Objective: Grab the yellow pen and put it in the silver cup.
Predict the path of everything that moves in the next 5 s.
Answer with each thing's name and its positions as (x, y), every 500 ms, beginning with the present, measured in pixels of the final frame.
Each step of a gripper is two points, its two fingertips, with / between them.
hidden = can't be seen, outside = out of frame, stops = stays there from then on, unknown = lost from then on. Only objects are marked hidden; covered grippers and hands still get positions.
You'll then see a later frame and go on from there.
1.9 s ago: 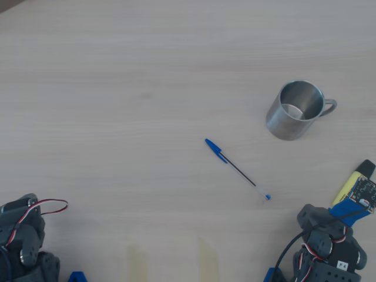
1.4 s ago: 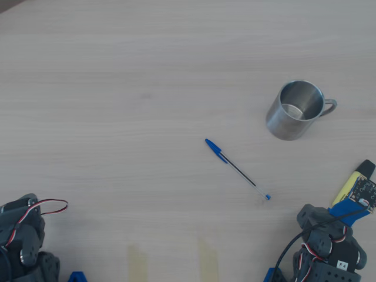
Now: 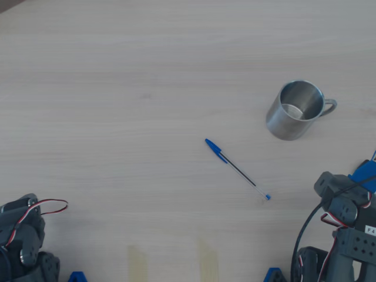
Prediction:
gripper: (330, 169)/(334, 182) (345, 162)/(347, 175) (362, 160)/(363, 173) (373, 167)/(373, 181) (363, 171)/(364, 187) (352, 171)/(355, 188) (349, 171)/(352, 188) (348, 177)/(350, 193) (347, 180)/(349, 196) (347, 180)/(349, 197) (348, 180)/(349, 188)

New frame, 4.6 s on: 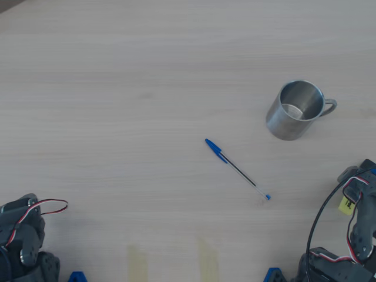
yellow highlighter with black cap: (357, 187) (356, 186) (355, 186) (354, 186) (356, 178) (358, 168) (360, 165) (358, 147) (356, 125) (352, 103) (340, 84)
gripper: (348, 180)/(350, 195) (348, 180)/(349, 188) (348, 179)/(350, 188) (348, 179)/(349, 188) (351, 170)/(353, 179) (354, 159)/(355, 168) (359, 155)/(360, 164) (353, 138)/(355, 147) (354, 113)/(356, 120) (350, 97)/(352, 103) (333, 81)/(335, 86)

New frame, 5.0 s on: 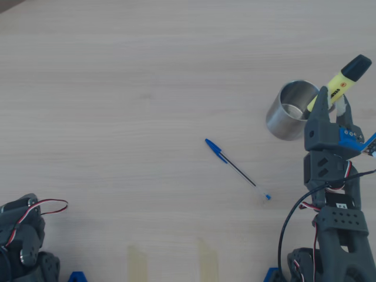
yellow highlighter with black cap: (340, 84) (334, 85) (328, 87) (323, 88) (321, 81) (317, 76) (312, 78) (309, 81) (308, 84) (304, 90) (300, 96)
gripper: (333, 81)/(335, 86) (321, 81)/(325, 85) (318, 85)/(323, 89) (317, 86)/(323, 90) (315, 79)/(320, 84) (311, 73)/(317, 77) (307, 76)/(312, 81) (304, 80)/(309, 85) (304, 80)/(309, 85) (304, 80)/(319, 94) (304, 82)/(319, 97)

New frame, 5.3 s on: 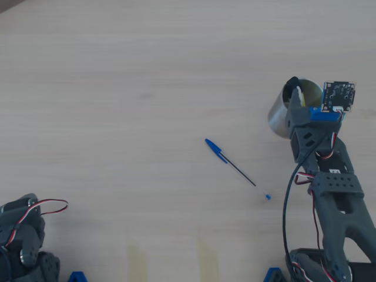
gripper: (303, 81)/(321, 99) (305, 82)/(323, 101) (307, 92)/(325, 110) (309, 110)/(326, 125) (303, 125)/(320, 138) (298, 139)/(314, 154) (292, 158)/(308, 175) (287, 183)/(304, 201) (285, 199)/(293, 208) (273, 201)/(274, 201) (272, 202)/(272, 202)

